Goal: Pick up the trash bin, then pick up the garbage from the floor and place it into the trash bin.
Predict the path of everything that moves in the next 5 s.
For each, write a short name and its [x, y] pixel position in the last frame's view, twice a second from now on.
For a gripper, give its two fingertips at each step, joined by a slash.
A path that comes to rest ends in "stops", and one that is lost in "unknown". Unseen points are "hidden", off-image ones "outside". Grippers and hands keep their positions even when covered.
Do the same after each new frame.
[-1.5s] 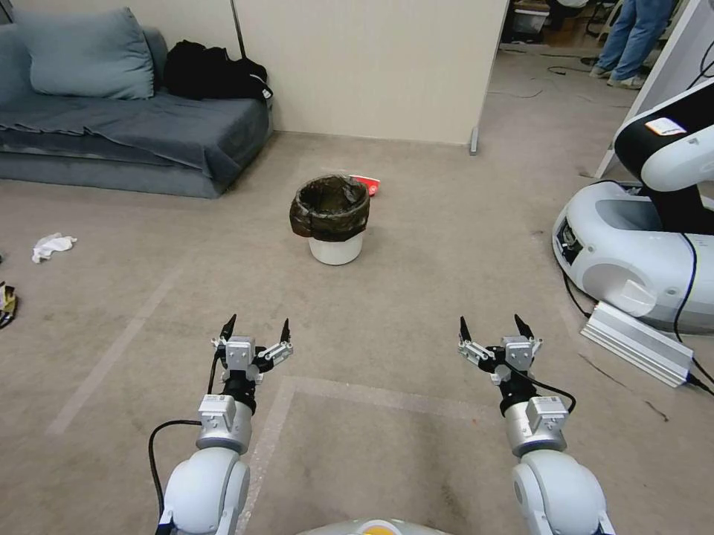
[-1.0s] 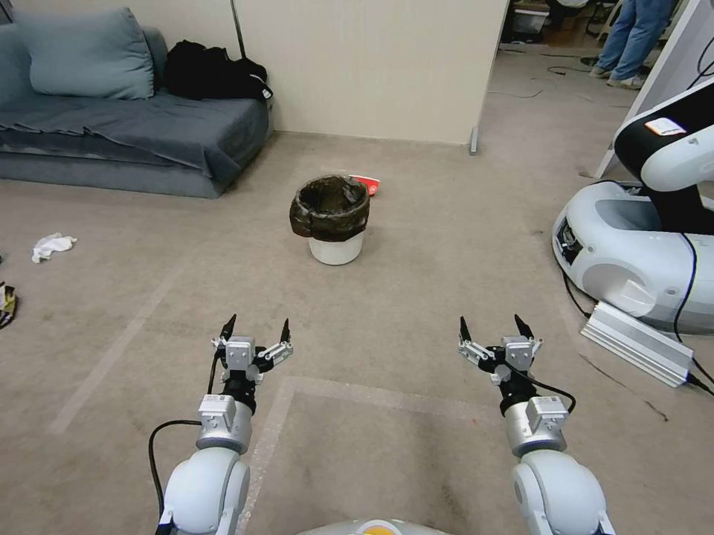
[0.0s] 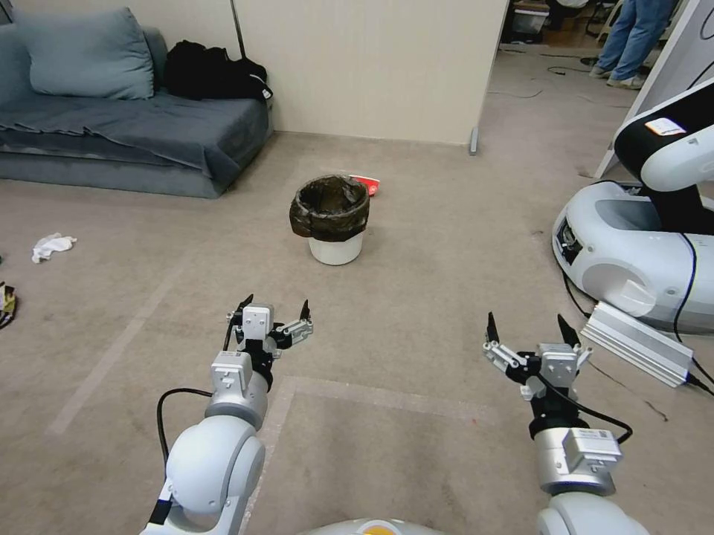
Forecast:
white trash bin with black liner: [330, 218] [330, 218] [330, 218] [328, 223] [324, 248] [320, 291] [319, 317] stops
flattened red paper cup: [364, 186] [364, 186] [364, 186] [362, 189] [361, 205] [360, 233] [361, 248] stops
robot's left gripper: [252, 297]/[305, 300] [244, 299]/[299, 302] [241, 297]/[296, 298] [242, 295]/[297, 296] [242, 294]/[297, 296] [241, 294]/[296, 295] [241, 294]/[296, 295] [235, 290]/[287, 286] [242, 288]/[288, 280] [254, 299]/[295, 290] [256, 314]/[289, 307]
robot's right gripper: [559, 316]/[492, 313] [561, 307]/[494, 305] [561, 308]/[494, 305] [560, 309]/[493, 307] [559, 309]/[492, 308] [559, 309]/[492, 308] [557, 304]/[489, 305] [556, 300]/[487, 303] [543, 301]/[477, 306] [537, 304]/[472, 309] [534, 305]/[470, 311]

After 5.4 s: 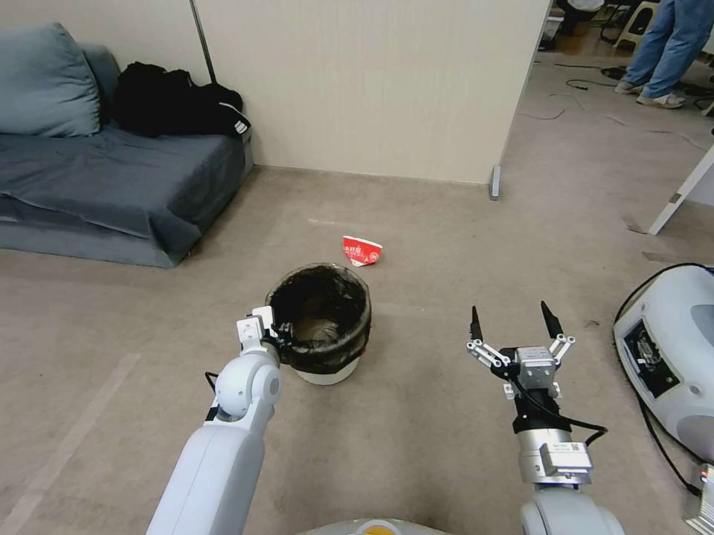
white trash bin with black liner: [320, 322] [328, 328] [325, 332] [315, 327] [303, 332] [303, 333] [305, 338] [305, 339] [304, 337] [300, 333] [297, 329]
flattened red paper cup: [361, 251] [361, 251] [361, 251] [361, 251] [361, 251] [361, 251] [361, 253] [362, 273] [365, 314] [365, 329] [366, 343]
robot's left gripper: [271, 325]/[286, 321] [280, 329]/[281, 329] [273, 323]/[274, 323] [257, 316]/[258, 316] [242, 320]/[244, 320] [246, 318]/[247, 318] [247, 323]/[248, 323] [247, 324]/[248, 323] [246, 322]/[247, 322] [246, 322]/[247, 322] [240, 317]/[241, 316]
robot's right gripper: [541, 304]/[475, 309] [547, 298]/[478, 304] [551, 292]/[481, 298] [555, 287]/[483, 293] [552, 290]/[481, 296] [552, 293]/[481, 299] [551, 294]/[480, 300] [550, 296]/[479, 301] [550, 296]/[479, 302] [549, 295]/[479, 301] [545, 291]/[476, 296]

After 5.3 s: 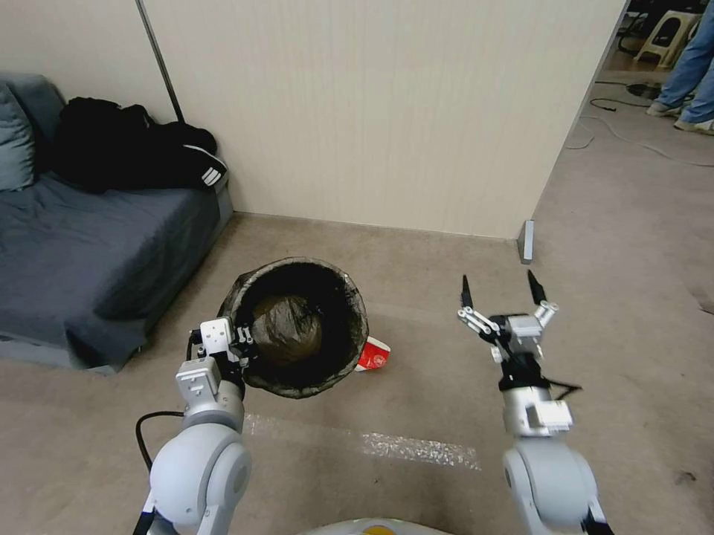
white trash bin with black liner: [295, 327] [292, 323] [290, 323] [288, 325] [287, 326] [287, 327] [288, 327] [290, 329] [296, 335] [302, 342] [307, 346]
flattened red paper cup: [366, 352] [366, 352] [366, 352] [366, 352] [366, 352] [366, 353] [369, 349] [373, 340] [399, 279] [390, 252] [332, 290]
robot's left gripper: [237, 313]/[238, 313] [234, 312]/[236, 312] [232, 313]/[234, 313] [231, 315]/[232, 315] [229, 317]/[230, 317] [230, 316]/[232, 316] [233, 316]/[234, 316] [233, 317]/[234, 317] [238, 322]/[239, 322] [248, 330]/[249, 330] [253, 333]/[254, 333]
robot's right gripper: [526, 272]/[465, 277] [440, 266]/[396, 281] [374, 304]/[344, 331] [372, 319]/[351, 350] [381, 328]/[361, 356] [379, 342]/[365, 358] [373, 348]/[372, 350] [378, 341]/[378, 341] [410, 300]/[410, 300] [411, 243]/[410, 243] [336, 319]/[336, 320]

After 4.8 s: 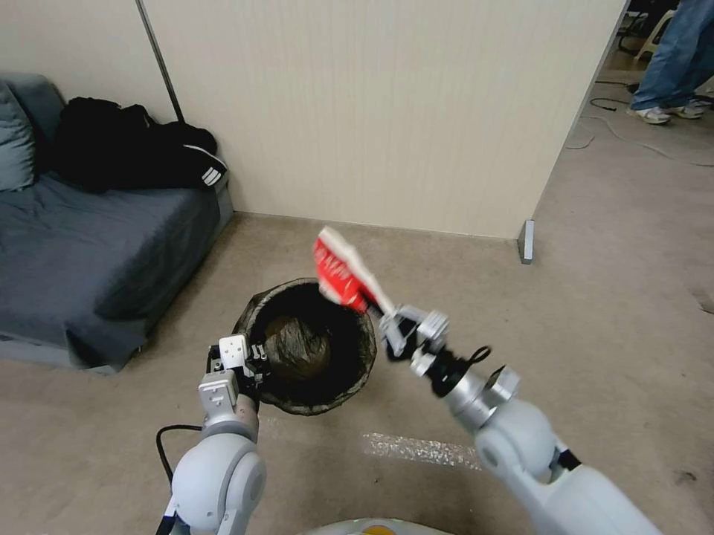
flattened red paper cup: [348, 273] [307, 315] [312, 348] [309, 363] [299, 367] [296, 362] [296, 359] [297, 363] [298, 365] stops
robot's right gripper: [360, 293]/[360, 293] [320, 330]/[319, 330] [322, 338]/[313, 346] [332, 338]/[303, 370] [379, 269]/[327, 309] [477, 286]/[415, 297] [482, 327]/[425, 329] [494, 311]/[435, 313] [495, 304]/[436, 306] [491, 305]/[432, 308] [487, 304]/[428, 309]

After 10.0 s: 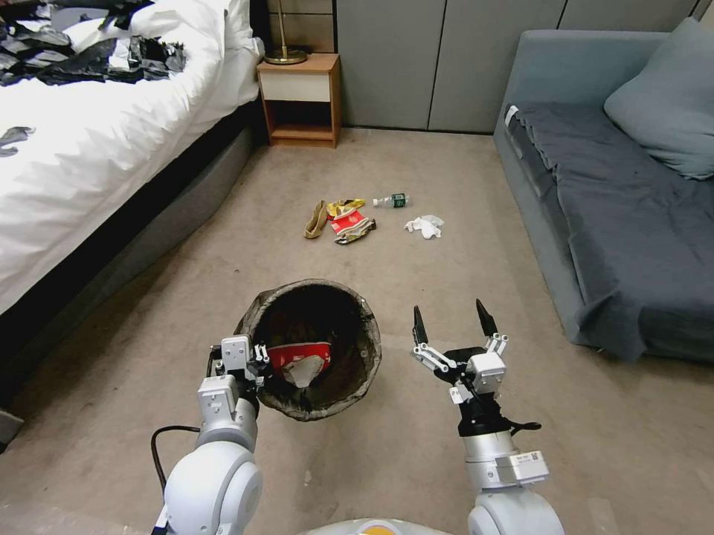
robot's right gripper: [476, 303]/[417, 309] [477, 304]/[419, 310] [479, 303]/[421, 309] [479, 303]/[421, 309] [479, 302]/[421, 308] [480, 300]/[421, 307] [508, 304]/[451, 307] [511, 352]/[463, 355] [491, 380]/[451, 385] [482, 371]/[445, 377] [475, 384]/[456, 387]

